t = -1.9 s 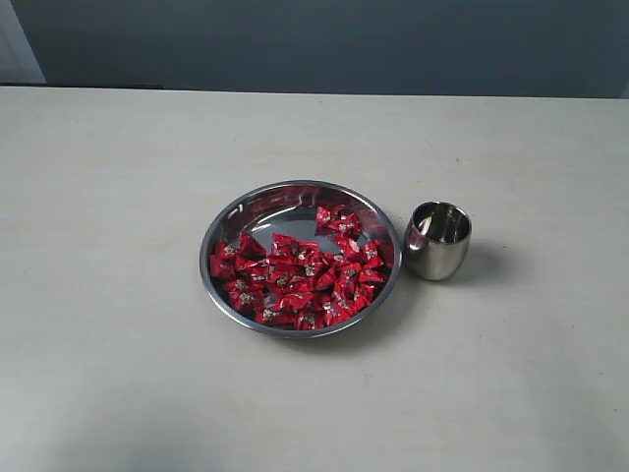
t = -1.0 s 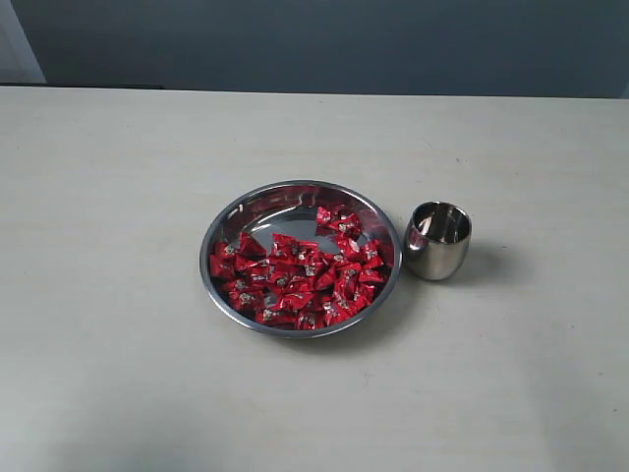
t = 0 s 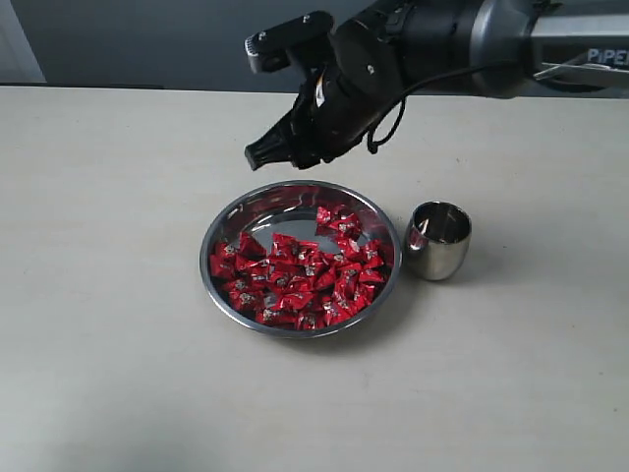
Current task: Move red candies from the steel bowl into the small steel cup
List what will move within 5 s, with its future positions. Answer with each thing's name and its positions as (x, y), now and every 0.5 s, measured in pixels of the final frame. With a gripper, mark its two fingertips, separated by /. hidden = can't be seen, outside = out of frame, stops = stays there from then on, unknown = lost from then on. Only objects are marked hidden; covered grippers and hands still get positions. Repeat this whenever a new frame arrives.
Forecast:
red wrapped candy: (285, 247) (285, 247) (285, 247) (291, 250) (297, 251) (298, 250) (298, 252) (295, 252) (295, 243) (298, 243) (302, 228)
red wrapped candy: (278, 258) (278, 258) (278, 258) (277, 261) (276, 263) (274, 260) (274, 260) (276, 257) (273, 248) stops
robot's right gripper: (288, 166)/(314, 155) (263, 230)/(291, 217) (251, 261)/(290, 242) (257, 261)/(284, 248) (259, 267)/(300, 243) (272, 265)/(312, 238) (283, 266)/(316, 243) (297, 253)/(297, 253) (284, 199)/(284, 199) (276, 242)/(305, 223) (276, 254)/(305, 235)

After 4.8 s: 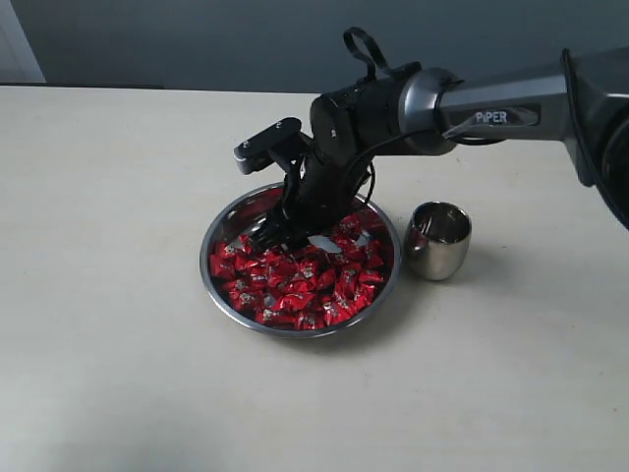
red wrapped candy: (297, 249) (310, 197) (323, 146) (430, 151) (438, 199) hidden hidden hidden hidden hidden hidden
red wrapped candy: (272, 245) (272, 245) (272, 245) (272, 245) (272, 245) (272, 245) (273, 246) (273, 247) (273, 250) (320, 185) (396, 173)
robot's right gripper: (277, 254)/(306, 234) (290, 246)/(292, 245) (294, 155)/(294, 155) (433, 158)/(434, 158) (435, 201)/(435, 200) (416, 209)/(450, 195) (297, 185)/(327, 179) (239, 235)/(275, 221) (260, 245)/(281, 236) (272, 166)/(286, 159) (423, 167)/(441, 162)

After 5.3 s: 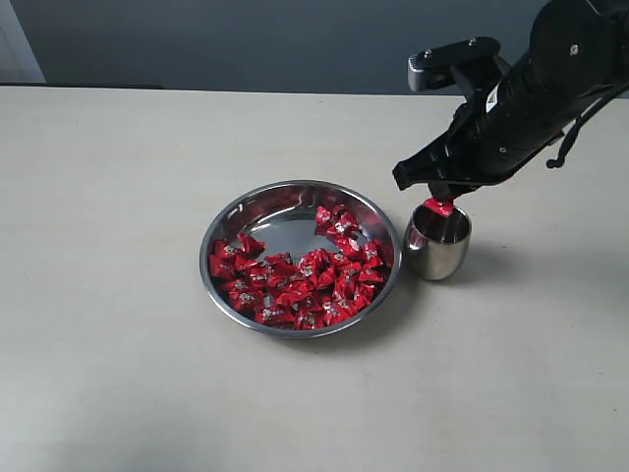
red wrapped candy: (250, 246) (250, 246) (250, 246) (250, 246) hidden hidden hidden hidden hidden (426, 196) (435, 213)
robot's right gripper: (429, 191)/(446, 186) (416, 203)/(450, 193) (301, 214)/(333, 203) (220, 213)/(257, 198) (224, 255)/(258, 239) (237, 226)/(238, 226) (268, 189)/(268, 189) (385, 177)/(386, 177) (341, 207)/(342, 207) (398, 191)/(398, 191) (438, 215)/(438, 215)

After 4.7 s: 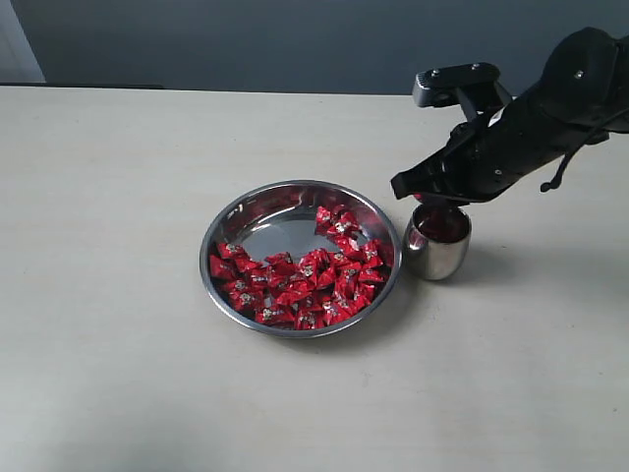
red wrapped candy: (426, 196) (441, 224) (447, 236) stops
red wrapped candy: (280, 265) (280, 265) (280, 265) (281, 266) (282, 269) (281, 269) (274, 269) (274, 269) (270, 269) (265, 268) (261, 265)
red wrapped candy: (255, 272) (255, 272) (255, 272) (256, 274) (258, 277) (259, 270) (268, 237) (293, 237) (286, 257) (282, 261) (274, 249)
robot's right gripper: (423, 198)/(424, 198) (427, 220)/(453, 214) (303, 194)/(330, 184) (235, 227)/(262, 215) (229, 277)/(254, 265) (244, 263)/(245, 262) (246, 202)/(246, 202) (274, 223)/(276, 222) (279, 241)/(298, 226) (272, 264)/(301, 245) (284, 257)/(286, 256)

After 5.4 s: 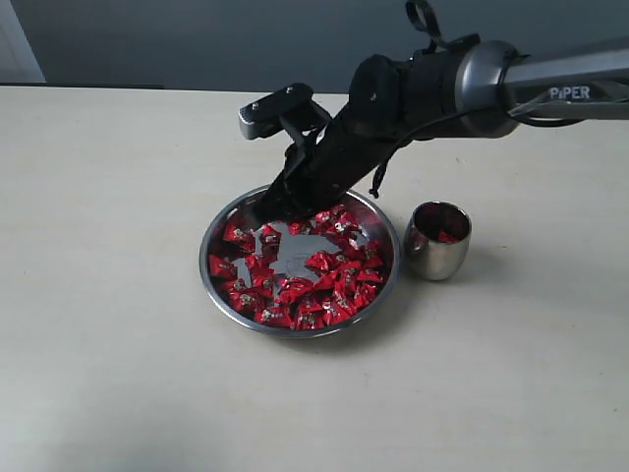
red wrapped candy: (320, 262) (320, 262) (320, 265) (311, 247) (341, 199) (397, 152) (435, 183) (447, 221) (448, 236) stops
red wrapped candy: (259, 262) (262, 261) (267, 260) (278, 257) stops
robot's right gripper: (276, 216)/(277, 215) (285, 239)/(289, 237) (289, 272)/(313, 251) (305, 257)/(306, 256) (295, 177)/(295, 177) (396, 144)/(397, 144) (445, 194)/(445, 193) (429, 192)/(447, 182) (327, 184)/(346, 176) (281, 229)/(316, 220) (262, 231)/(294, 224)

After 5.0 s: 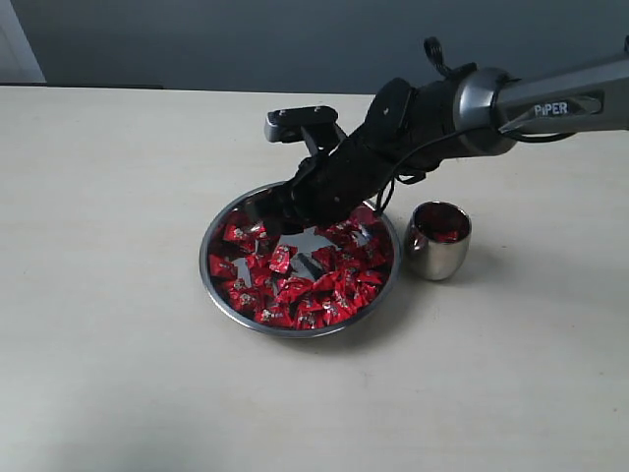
red wrapped candy: (282, 259) (279, 263) (316, 202) (404, 166) (440, 207) (442, 234) stops
red wrapped candy: (264, 237) (264, 237) (264, 237) (264, 237) (264, 237) (264, 237) (264, 237) (262, 234) (255, 227) (368, 182) (438, 197)
robot's right gripper: (262, 231)/(294, 224) (263, 263)/(294, 255) (285, 196)/(286, 196) (428, 159)/(429, 159) (425, 183)/(455, 173) (317, 192)/(343, 183) (234, 213)/(260, 204) (239, 236)/(263, 226) (250, 234)/(251, 233) (359, 164)/(360, 163) (430, 191)/(431, 190)

